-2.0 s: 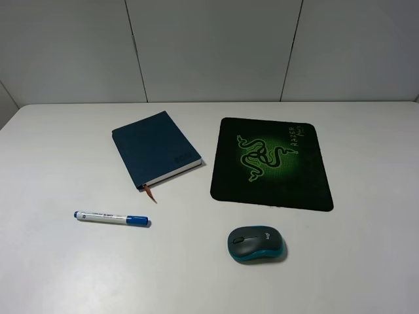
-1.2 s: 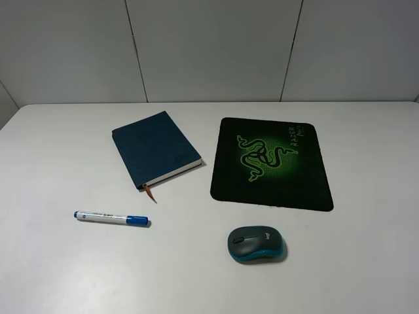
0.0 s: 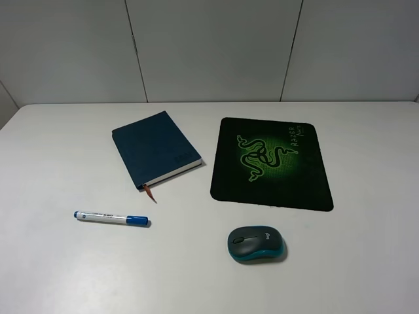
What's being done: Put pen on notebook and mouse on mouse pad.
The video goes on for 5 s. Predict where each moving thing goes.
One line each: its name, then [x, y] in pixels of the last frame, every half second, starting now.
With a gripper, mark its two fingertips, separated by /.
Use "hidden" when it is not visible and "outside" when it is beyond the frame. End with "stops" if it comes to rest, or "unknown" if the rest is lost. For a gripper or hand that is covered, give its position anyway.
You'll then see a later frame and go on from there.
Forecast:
right gripper: outside [340, 199]/[365, 142] [339, 261]/[299, 250] [301, 273]/[279, 264] [283, 277]/[268, 262] [282, 276]/[267, 252] [281, 274]/[268, 245] [279, 273]/[268, 238] [278, 271]/[268, 232] [275, 268]/[268, 231] [271, 260]/[264, 227]

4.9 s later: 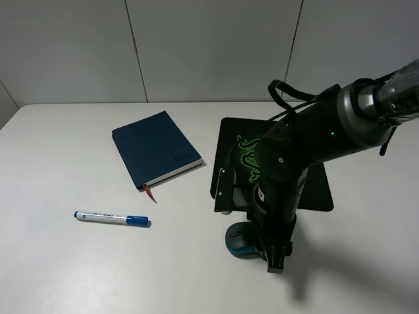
gray and teal computer mouse: [253, 239] [252, 229] [241, 206] [220, 165] [240, 135] [267, 122] [272, 135] [272, 143] [272, 148] [272, 152] [271, 155]
right gripper: [273, 264]/[266, 229] [264, 249]/[257, 220] [247, 222]/[239, 199] [224, 183]/[218, 160] [241, 152]/[240, 131] [267, 137]/[269, 118] [270, 150]/[276, 131] [269, 158]/[279, 137] [269, 163]/[282, 141] [271, 161]/[292, 142] [274, 156]/[306, 140]

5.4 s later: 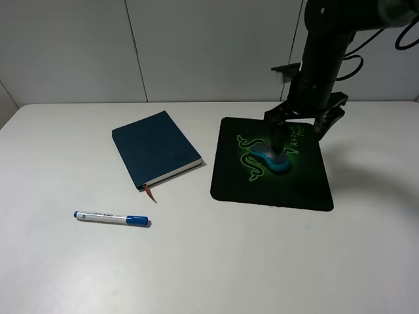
right gripper: [277, 152]/[318, 139] [284, 116]/[330, 104] [335, 163]/[372, 132] [390, 210]/[412, 160] outside outside outside outside outside outside outside

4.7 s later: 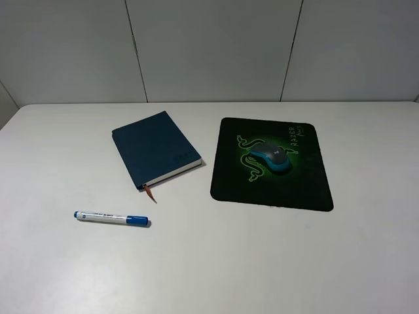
left gripper: outside outside outside [32, 207]/[2, 183] [74, 218]/[46, 208] [102, 227]/[87, 213] [113, 234]/[101, 213] [119, 236]/[108, 211] [117, 239]/[109, 211] [113, 235]/[108, 213] [108, 231]/[107, 215]

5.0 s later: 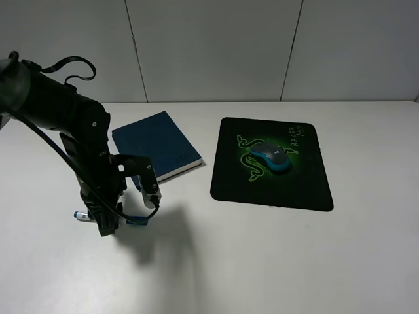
white marker pen with blue cap: [111, 218] [107, 218] [102, 218] [89, 192] [109, 146] [133, 136] [144, 137] [146, 140] [149, 142] stops
left gripper: [108, 231]/[107, 215] [104, 230]/[102, 216] [100, 230]/[98, 216] [88, 199]/[86, 187] [112, 153]/[108, 142] [136, 141]/[132, 132] [147, 142]/[144, 133] [149, 144]/[146, 136] [153, 148]/[146, 136] [159, 152]/[142, 132] [157, 148]/[137, 128]

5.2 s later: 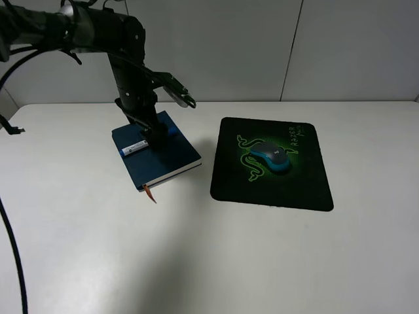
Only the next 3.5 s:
left gripper: [156, 146]/[136, 126] [139, 115]/[108, 88] [111, 77]/[71, 51] [80, 69]/[36, 41] outside outside outside outside

